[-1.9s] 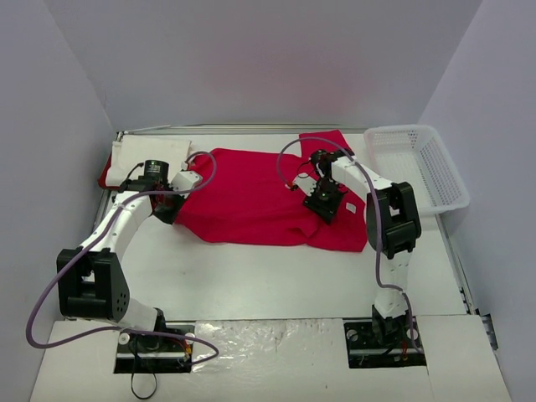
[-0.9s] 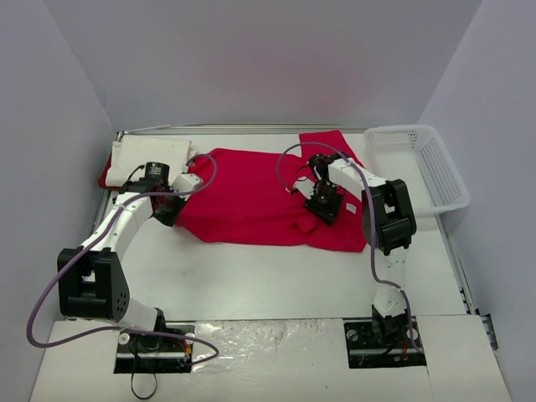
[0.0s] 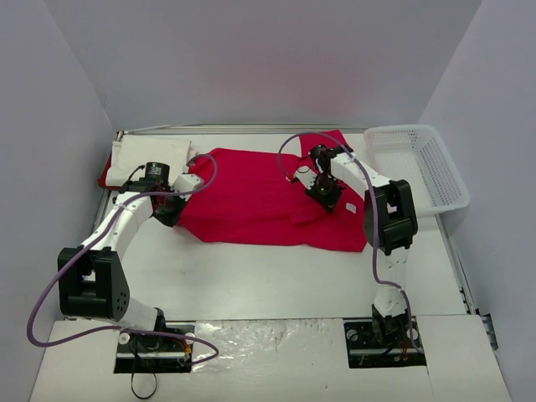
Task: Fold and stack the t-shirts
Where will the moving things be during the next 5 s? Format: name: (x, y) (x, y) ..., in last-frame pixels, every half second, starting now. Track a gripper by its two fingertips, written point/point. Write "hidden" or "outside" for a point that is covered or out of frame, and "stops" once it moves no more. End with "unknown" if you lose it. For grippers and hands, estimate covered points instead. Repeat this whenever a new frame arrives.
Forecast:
red t-shirt: (277, 197) (278, 195) (282, 200) (282, 207) stops
left gripper: (172, 227)/(174, 226) (171, 229)/(174, 227) (163, 243)/(167, 241) (162, 262)/(167, 259) (165, 260)/(169, 258) (168, 249)/(172, 248) (170, 240)/(173, 239) (175, 238)/(179, 235) (178, 241)/(194, 220) (179, 248)/(198, 222) (179, 255)/(199, 230)
right gripper: (327, 209)/(331, 212) (351, 209)/(356, 211) (367, 230)/(371, 232) (375, 237)/(379, 240) (375, 229)/(379, 232) (368, 209)/(372, 210) (359, 198)/(362, 199) (351, 194)/(356, 198) (331, 178)/(351, 196) (328, 183)/(352, 205) (330, 195)/(355, 216)

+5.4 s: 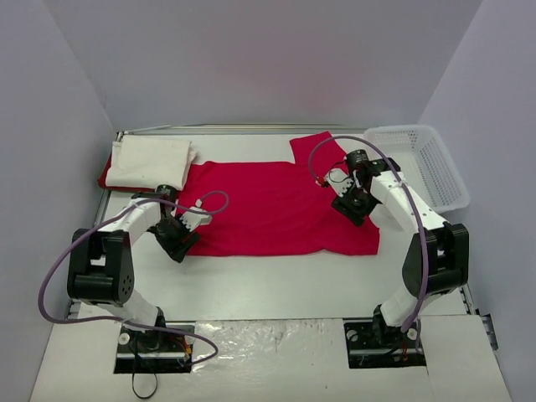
red t-shirt: (281, 205) (281, 205) (281, 205) (281, 205) (283, 204) (284, 200) (284, 198) (285, 201) (286, 204) (285, 220) (284, 233)
left gripper: (179, 262)/(199, 237) (178, 259)/(195, 237) (177, 256)/(191, 238) (179, 256)/(184, 251) (177, 248)/(180, 246) (168, 236)/(172, 234) (159, 226)/(165, 223) (160, 225)/(165, 223) (161, 227)/(166, 226) (165, 255)/(170, 252) (170, 270)/(186, 241)
right gripper: (332, 205)/(358, 226) (338, 221)/(366, 242) (344, 233)/(370, 253) (365, 249)/(373, 255) (377, 242)/(381, 245) (383, 229)/(387, 231) (386, 219)/(390, 221) (388, 218)/(391, 220) (389, 221)/(393, 223) (387, 251)/(393, 255) (368, 238)/(390, 265)

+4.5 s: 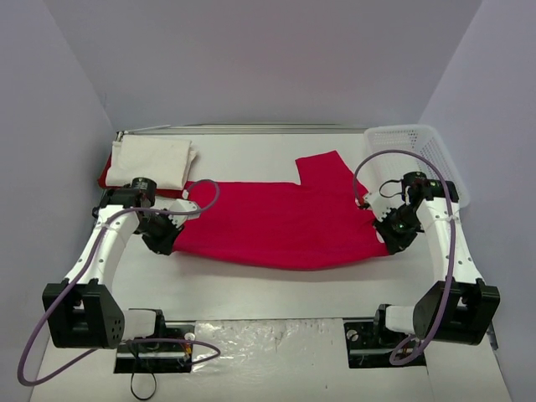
red t-shirt: (286, 219) (284, 233) stops
left gripper: (165, 254)/(169, 253) (168, 273)/(185, 245) (186, 227)/(195, 196) (199, 197)/(201, 163) (195, 195)/(200, 165) (190, 192)/(199, 163) (189, 189)/(198, 161) (189, 186)/(195, 175) (190, 188)/(193, 185) (190, 190)/(193, 188) (187, 183)/(190, 182)
right gripper: (389, 252)/(393, 254) (370, 241)/(392, 268) (347, 194)/(363, 221) (324, 164)/(336, 192) (322, 166)/(334, 194) (318, 170)/(332, 199) (317, 173)/(332, 201) (317, 173)/(332, 201) (315, 152)/(327, 179) (318, 133)/(326, 159) (331, 134)/(335, 159)

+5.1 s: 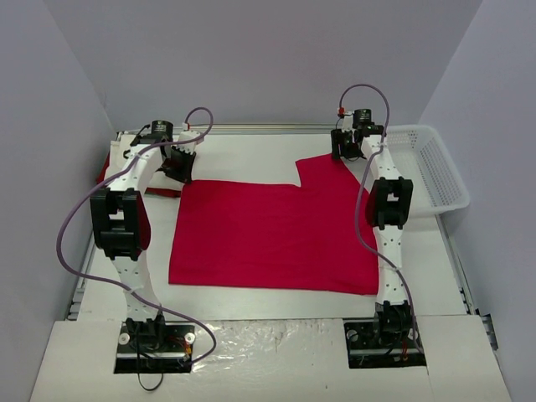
red t-shirt: (284, 233) (284, 233) (284, 233) (284, 232) (284, 233) (284, 238) (281, 249) (281, 252) stops
left gripper: (187, 183)/(190, 182) (188, 184)/(191, 183) (190, 187)/(194, 186) (191, 186)/(194, 185) (187, 193)/(190, 192) (177, 203)/(180, 201) (175, 214)/(178, 213) (176, 225)/(179, 219) (178, 234)/(183, 214) (179, 242)/(185, 212) (179, 247)/(186, 216)
right gripper: (332, 134)/(336, 159) (329, 138)/(332, 159) (333, 154)/(335, 159) (337, 159)/(339, 162) (347, 151)/(350, 154) (359, 166)/(362, 169) (366, 205)/(369, 207) (368, 214)/(374, 222) (358, 219)/(370, 242) (350, 224)/(368, 258) (351, 223)/(368, 255)

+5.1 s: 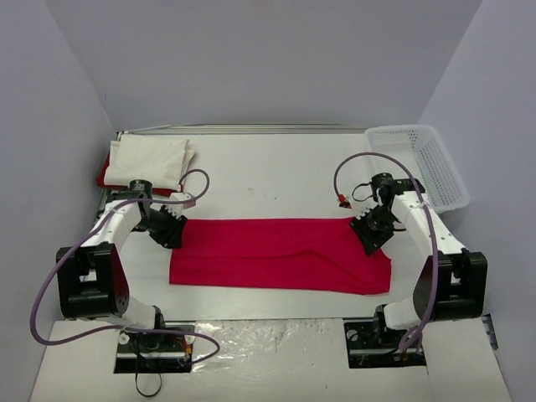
red t-shirt: (281, 255) (281, 255) (281, 255) (281, 255) (281, 255) (281, 255) (281, 255) (281, 255) (280, 254) (277, 245) (269, 223)
left gripper: (179, 248)/(186, 218) (184, 244)/(193, 214) (186, 245)/(195, 216) (187, 246)/(196, 217) (187, 246)/(196, 218) (187, 246)/(196, 218) (187, 246)/(196, 218) (190, 249)/(203, 221) (198, 253)/(218, 229) (198, 251)/(220, 228) (201, 253)/(223, 229)
right gripper: (351, 223)/(368, 255) (342, 216)/(359, 249) (335, 210)/(351, 243) (331, 211)/(346, 244) (329, 216)/(345, 250) (328, 226)/(346, 259) (312, 240)/(335, 271) (316, 240)/(338, 271) (335, 228)/(355, 259) (331, 207)/(350, 238) (320, 159)/(334, 190)

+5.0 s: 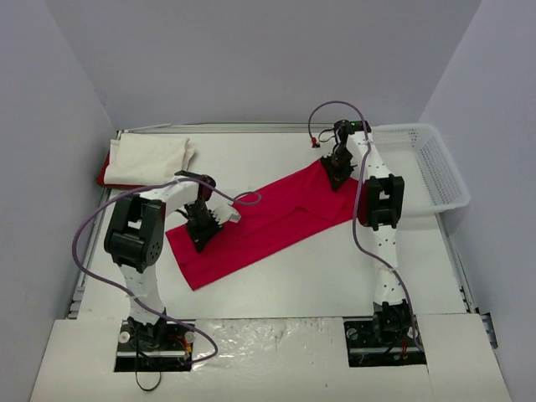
red t-shirt: (270, 223) (266, 223) (272, 226) (281, 227) stops
left gripper: (199, 252)/(221, 228) (225, 268)/(247, 242) (252, 281)/(276, 254) (278, 284)/(301, 252) (290, 277)/(311, 247) (279, 260)/(299, 232) (249, 252)/(262, 225) (210, 248)/(216, 220) (195, 249)/(197, 223) (192, 248)/(194, 223) (192, 243)/(194, 216)
right gripper: (322, 160)/(335, 191) (301, 149)/(316, 172) (291, 144)/(306, 165) (281, 145)/(296, 165) (274, 147)/(288, 168) (276, 122)/(293, 148) (289, 156)/(310, 183) (307, 214)/(330, 238) (285, 217)/(306, 241) (274, 220)/(296, 244) (271, 216)/(293, 240)

